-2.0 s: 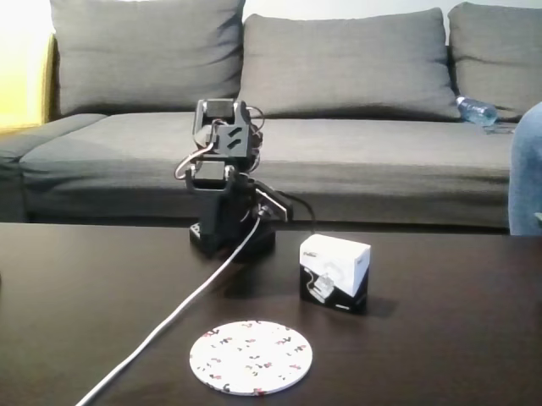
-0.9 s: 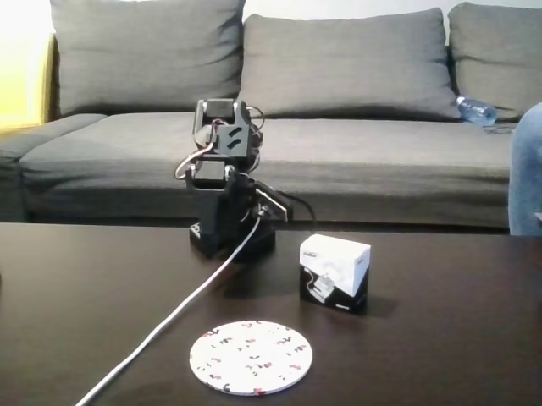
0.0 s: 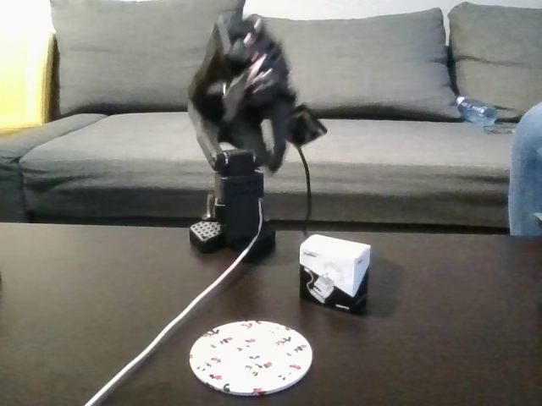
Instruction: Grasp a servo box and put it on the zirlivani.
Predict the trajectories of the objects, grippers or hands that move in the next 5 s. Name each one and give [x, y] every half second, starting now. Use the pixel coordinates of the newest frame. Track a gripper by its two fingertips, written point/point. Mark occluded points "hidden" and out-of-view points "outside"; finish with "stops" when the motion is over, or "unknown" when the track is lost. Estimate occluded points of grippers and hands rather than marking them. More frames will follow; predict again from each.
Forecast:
black and white servo box: [335, 273] [335, 273] [335, 273] [335, 273] [335, 273] [335, 273] [335, 273] [334, 273] [335, 269] [354, 223] [349, 221]
gripper: [278, 171]/[278, 171] [310, 187]/[339, 182] [298, 202]/[324, 192] [316, 223]/[333, 209] [339, 247]/[355, 231] [328, 253]/[345, 236] [327, 272]/[344, 255] [324, 281]/[336, 267] [326, 280]/[334, 271] [340, 224]/[356, 219] [341, 210]/[365, 210]

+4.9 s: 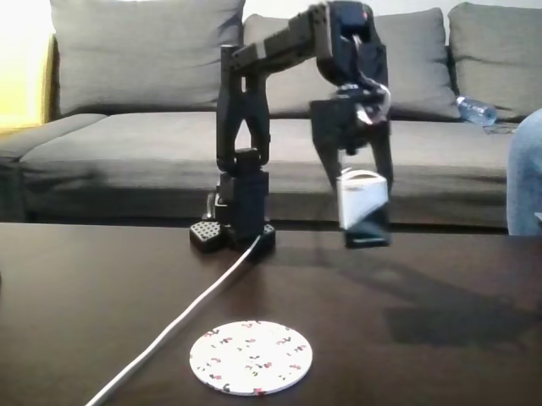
black and white servo box: [364, 209] [307, 256] [249, 303] [240, 322] [241, 326] [242, 330] stops
gripper: [351, 210]/[375, 208] [274, 276]/[289, 285] [229, 309]/[235, 322] [242, 315]/[248, 330] [242, 311]/[256, 338] [251, 250]/[271, 261] [233, 207]/[234, 207] [238, 268]/[238, 268] [244, 264]/[244, 263] stops

